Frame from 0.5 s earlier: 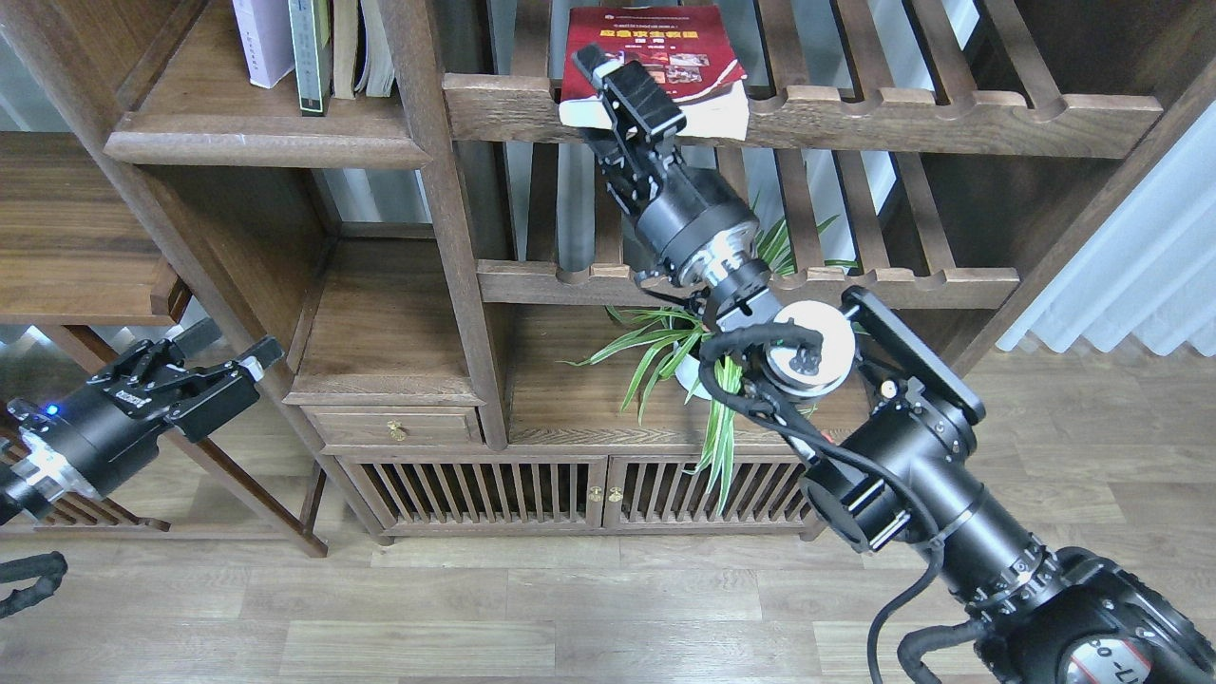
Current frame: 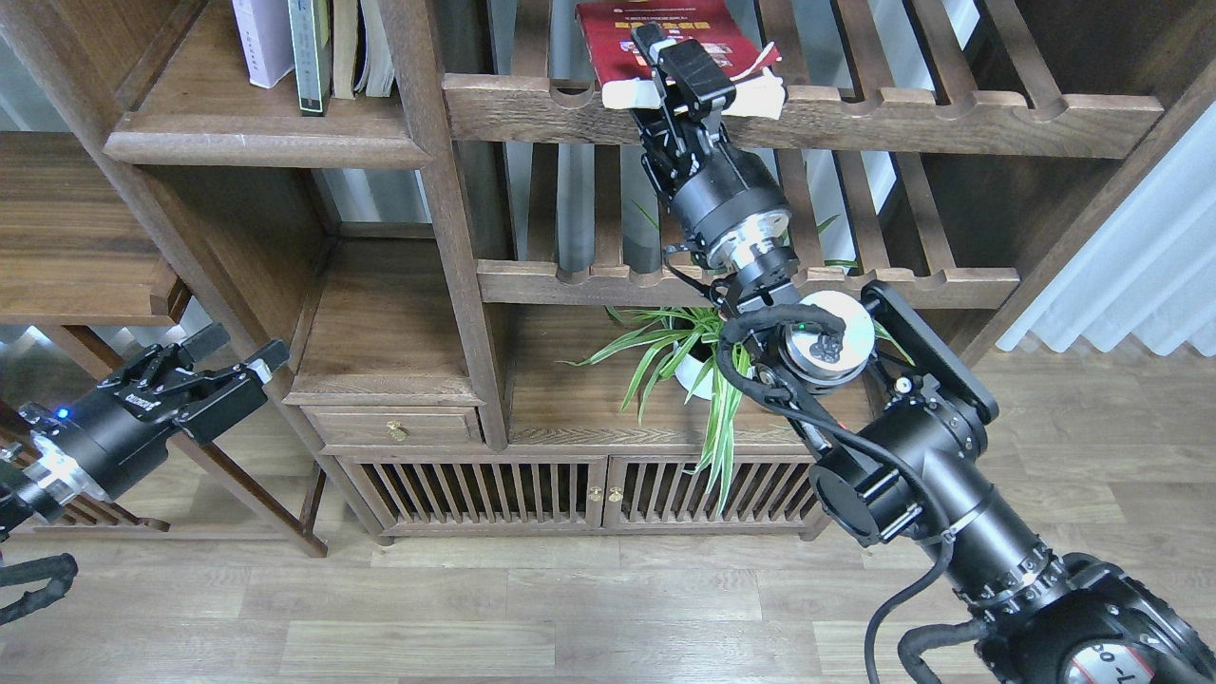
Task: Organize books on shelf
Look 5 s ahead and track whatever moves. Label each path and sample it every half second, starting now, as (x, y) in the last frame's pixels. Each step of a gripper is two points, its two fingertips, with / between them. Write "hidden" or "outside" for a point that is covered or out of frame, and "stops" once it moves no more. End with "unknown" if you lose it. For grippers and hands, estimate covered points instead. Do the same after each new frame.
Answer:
red book: (675, 47) (666, 52) (658, 57) (619, 82) (664, 170) (625, 376) (604, 476) (580, 517) (550, 548) (528, 538) (248, 379)
robot's left gripper: (239, 294)/(281, 370) (257, 304)/(296, 380) (268, 312)/(304, 388) (274, 314)/(313, 390) (297, 390)/(363, 452) (398, 510)/(476, 551) (417, 487)/(499, 522) (464, 502)/(539, 540) (524, 524)/(530, 527) (524, 521)/(524, 521) (215, 352)/(215, 352)
robot's right gripper: (666, 62)/(600, 87) (673, 81)/(613, 101) (669, 89)/(649, 93) (609, 124)/(603, 125) (665, 257)/(659, 260) (629, 452)/(624, 456) (618, 524)/(614, 528) (583, 579)/(578, 584) (569, 609)/(564, 614) (589, 586)/(532, 677) (589, 541)/(533, 629)

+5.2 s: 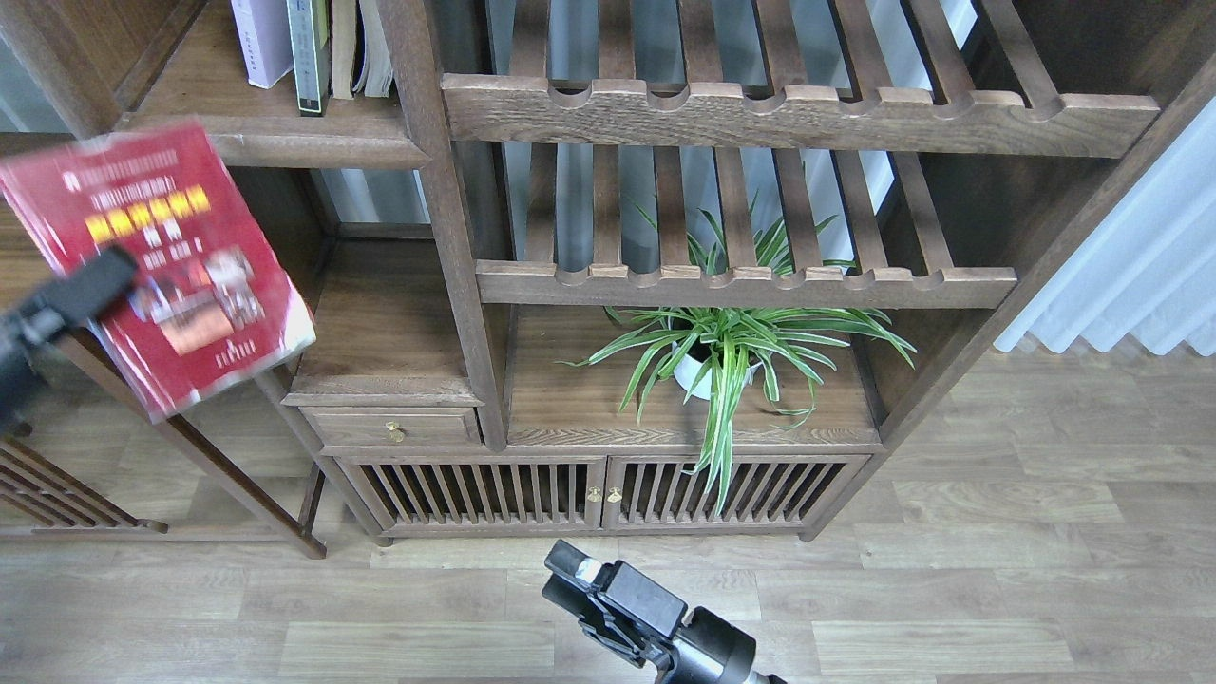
red book: (158, 270) hidden hidden hidden hidden hidden hidden hidden hidden (197, 10) (213, 31)
robot's left gripper: (154, 231)/(154, 231) outside outside outside outside outside outside outside outside outside outside
robot's right gripper: (570, 527)/(514, 615) (570, 521)/(512, 608) (564, 515)/(506, 602) (562, 511)/(503, 598) (551, 507)/(490, 594) (542, 504)/(479, 592) (533, 500)/(469, 588) (566, 419)/(496, 496) (577, 316)/(501, 393) (583, 287)/(504, 364) (583, 286)/(504, 363)

